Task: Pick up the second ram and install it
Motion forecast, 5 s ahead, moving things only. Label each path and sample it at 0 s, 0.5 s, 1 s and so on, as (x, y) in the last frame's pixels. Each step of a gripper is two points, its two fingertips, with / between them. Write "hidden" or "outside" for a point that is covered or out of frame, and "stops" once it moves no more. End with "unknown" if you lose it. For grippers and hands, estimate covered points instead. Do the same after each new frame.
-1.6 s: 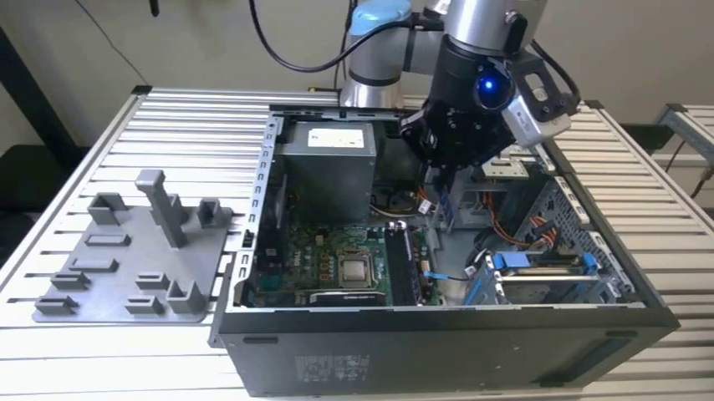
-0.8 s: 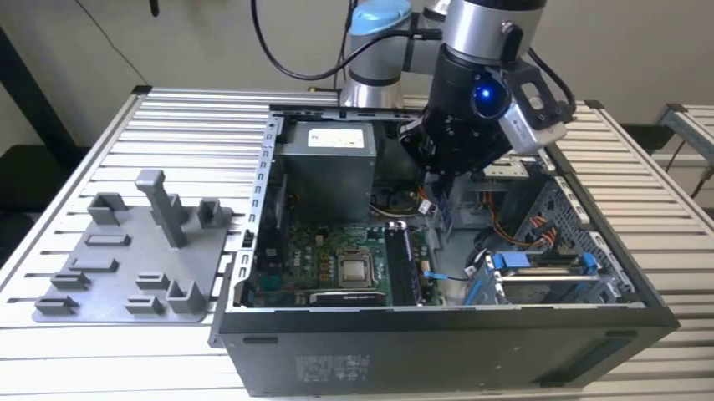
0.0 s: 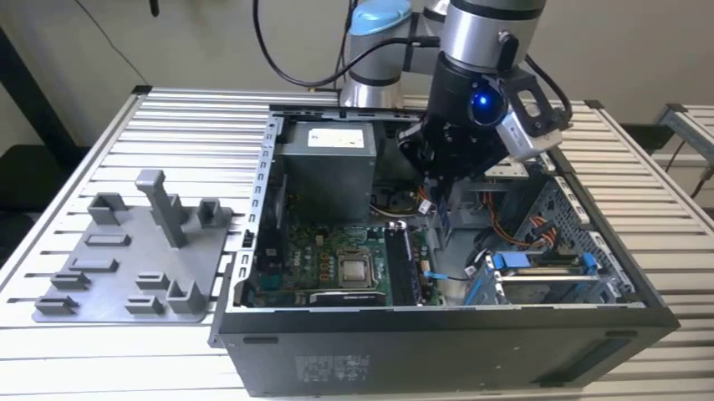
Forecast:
RAM stick: (443, 218) (442, 221) (441, 223) (441, 225) (440, 228) (439, 231) (438, 233) (438, 234) (438, 235) (436, 237) (432, 239)
gripper: (450, 176)/(447, 176) (450, 178)/(446, 179) (449, 181)/(446, 181) (449, 183)/(445, 183) (448, 185)/(445, 185) (448, 187)/(444, 187) (447, 189)/(444, 189) stops

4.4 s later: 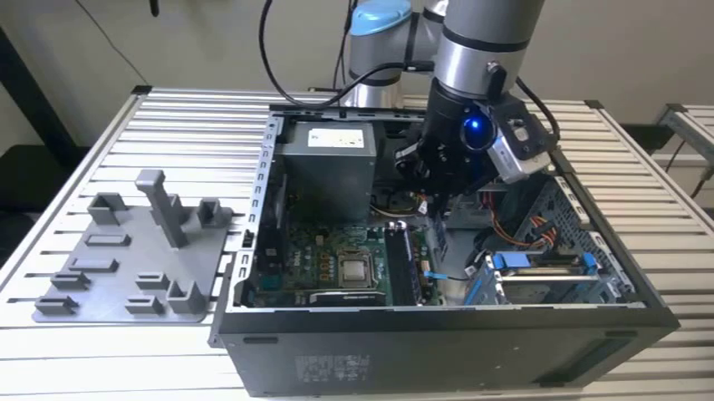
RAM stick: (437, 236) (433, 239) (428, 241) (423, 243) (418, 246) (415, 249) (412, 254) (409, 258) (406, 262) stops
gripper: (446, 192)/(443, 192) (446, 193)/(443, 193) (441, 197)/(438, 197) (433, 202)/(430, 202) (429, 206)/(426, 206) (424, 210)/(421, 210) (420, 215)/(417, 215) (417, 220)/(414, 220) (416, 229)/(413, 229) stops

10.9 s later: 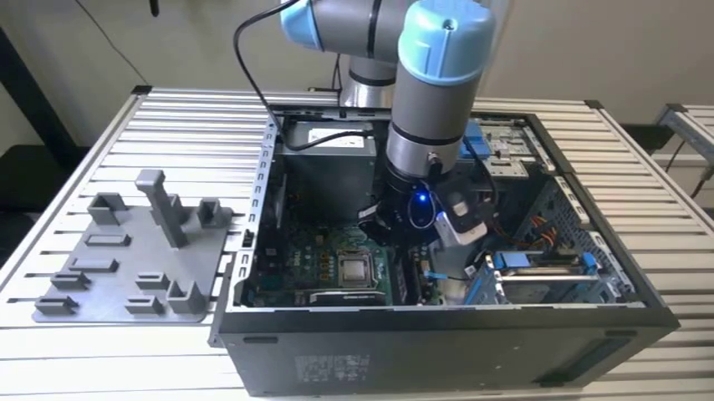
gripper: (410, 237)/(407, 237) (409, 238)/(407, 238) (409, 238)/(407, 238) (412, 238)/(404, 238) (413, 231)/(405, 232) (416, 222)/(407, 223) stops

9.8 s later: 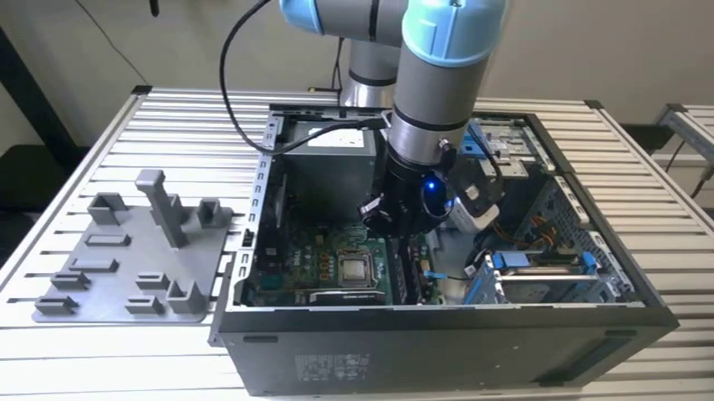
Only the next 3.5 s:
gripper: (410, 228)/(409, 228) (409, 228)/(409, 228) (409, 229)/(409, 229) (409, 232)/(408, 232) (408, 234)/(408, 234) (410, 226)/(410, 226) (412, 216)/(412, 216) (414, 210)/(413, 210)

